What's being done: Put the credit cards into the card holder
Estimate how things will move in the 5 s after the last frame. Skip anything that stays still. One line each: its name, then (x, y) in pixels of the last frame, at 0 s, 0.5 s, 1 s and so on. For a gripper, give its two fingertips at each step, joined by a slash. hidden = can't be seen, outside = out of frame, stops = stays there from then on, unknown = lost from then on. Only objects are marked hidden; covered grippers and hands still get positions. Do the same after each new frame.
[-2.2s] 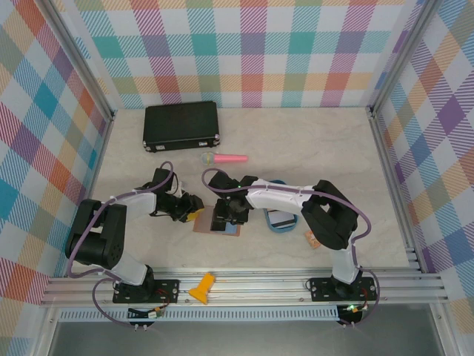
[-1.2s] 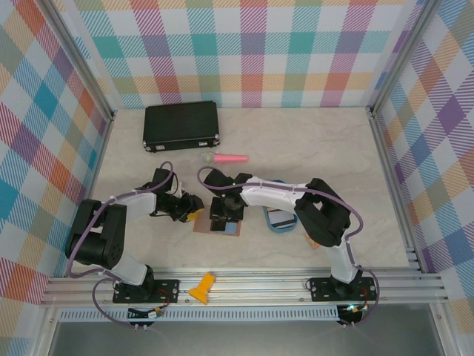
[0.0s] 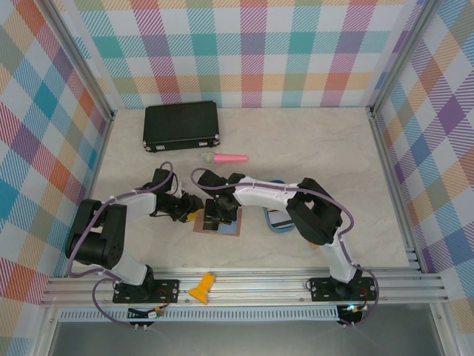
robot's left gripper: (197, 215)/(204, 210) (198, 215)/(204, 210) (198, 216)/(204, 210) (197, 216)/(203, 210) (197, 216)/(203, 210) (197, 216)/(203, 210) (197, 216)/(203, 210) (197, 215)/(203, 210) (200, 220)/(207, 215) (199, 224)/(205, 217) (186, 203)/(197, 194)
robot's right gripper: (210, 221)/(220, 222) (207, 220)/(218, 221) (207, 221)/(219, 221) (207, 222)/(219, 222) (206, 223)/(218, 223) (204, 223)/(215, 222) (203, 222)/(214, 221) (215, 211)/(228, 210) (235, 206)/(248, 207) (236, 207)/(248, 208) (226, 216)/(238, 215)

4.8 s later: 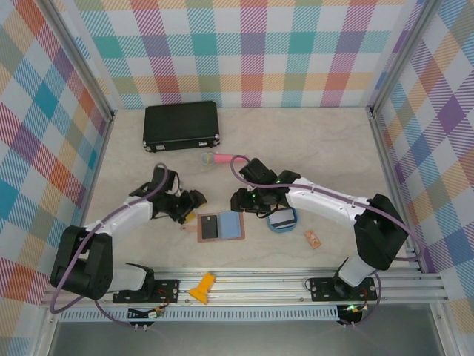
robot's left gripper: (194, 214)/(205, 204) (178, 212)/(189, 204) (180, 216)/(191, 206) (183, 222)/(195, 212) (186, 226)/(197, 216) stops
robot's right gripper: (235, 208)/(247, 208) (219, 224)/(232, 224) (219, 221)/(233, 221) (216, 225)/(230, 225) (211, 225)/(225, 225) (219, 218)/(234, 218) (219, 223)/(233, 223) (211, 224)/(225, 224) (205, 224)/(218, 225) (200, 226)/(212, 226) (195, 224)/(206, 225)

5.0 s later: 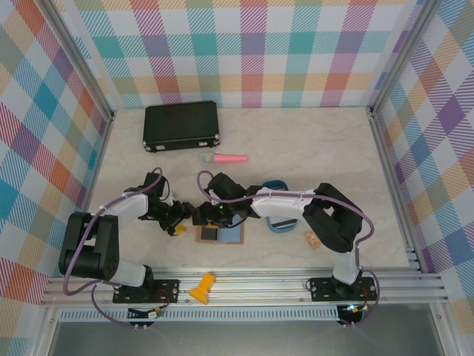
brown card holder with blue sleeves: (220, 229) (221, 229) (221, 229) (220, 229) (219, 229) (218, 229) (222, 230) (225, 231) (235, 231) stops
black credit card: (210, 228) (210, 228) (211, 228) (210, 228) (208, 228) (208, 228) (211, 229) (214, 229) (225, 230) stops
robot's left gripper: (185, 229)/(197, 219) (186, 229)/(197, 219) (186, 229)/(197, 219) (188, 230)/(199, 220) (188, 230)/(199, 220) (188, 229)/(199, 220) (189, 230)/(200, 220) (190, 229)/(201, 220) (202, 231)/(213, 222) (190, 220)/(202, 209) (189, 223)/(202, 214)
robot's right gripper: (195, 224)/(206, 225) (217, 222)/(233, 221) (217, 225)/(233, 225) (217, 227)/(233, 228) (204, 226)/(218, 228) (199, 226)/(212, 227) (193, 225)/(206, 226) (210, 216)/(226, 216) (244, 215)/(262, 217) (247, 227)/(257, 226) (249, 226)/(249, 226)

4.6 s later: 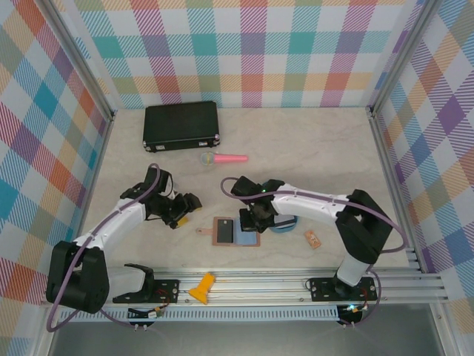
robot's left gripper: (187, 219)/(200, 209) (189, 224)/(202, 214) (190, 228)/(203, 219) (195, 229)/(203, 223) (196, 230)/(201, 227) (198, 231)/(198, 231) stops
robot's right gripper: (252, 228)/(252, 228) (249, 227)/(250, 227) (245, 230)/(246, 230) (240, 229)/(241, 229) (241, 228)/(242, 228) (239, 228)/(239, 228) (231, 227)/(231, 227) (217, 230)/(218, 230) (212, 223)/(213, 223) (222, 227)/(247, 225) (222, 227)/(247, 225)

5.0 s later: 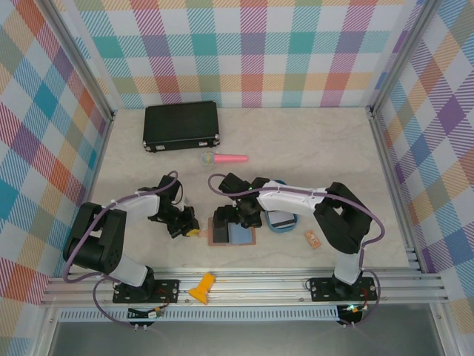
robot's left gripper: (198, 232)/(198, 232) (198, 232)/(198, 232) (198, 232)/(198, 232) (198, 232)/(198, 232) (198, 232)/(198, 232) (198, 232)/(198, 232) (198, 232)/(198, 232) (198, 232)/(198, 232) (198, 232)/(198, 232) (198, 232)/(198, 232) (183, 218)/(193, 211)
robot's right gripper: (221, 227)/(246, 225) (219, 227)/(245, 224) (218, 229)/(243, 226) (208, 229)/(232, 228) (199, 227)/(223, 227) (199, 228)/(221, 230) (199, 228)/(221, 230) (192, 223)/(213, 225) (186, 220)/(205, 222) (216, 201)/(237, 204) (263, 191)/(281, 186)

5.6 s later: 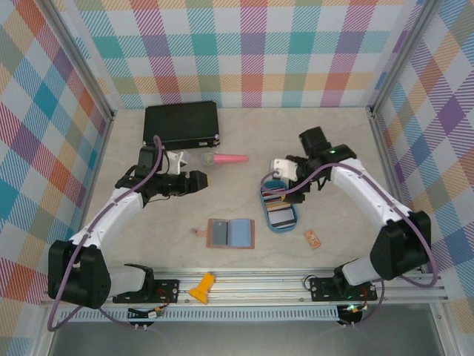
white credit card: (281, 218) (281, 218) (281, 218) (277, 210) (273, 202) hidden (248, 158) (234, 139) (232, 139) (231, 139) (234, 171)
robot's left gripper: (200, 186)/(210, 183) (211, 196)/(222, 196) (210, 197)/(221, 196) (209, 197)/(221, 197) (208, 196)/(220, 196) (207, 195)/(219, 193) (216, 154)/(217, 141) (215, 137)/(213, 127) (228, 137)/(228, 137) (229, 137)/(229, 137) (231, 170)/(231, 170)
robot's right gripper: (285, 197)/(285, 172) (283, 215)/(276, 191) (281, 219)/(272, 196) (276, 207)/(274, 200) (275, 198)/(275, 198) (276, 197)/(276, 196) (249, 161)/(249, 160) (236, 148)/(236, 147) (231, 150)/(231, 149) (258, 189)/(270, 157) (261, 176)/(267, 158)

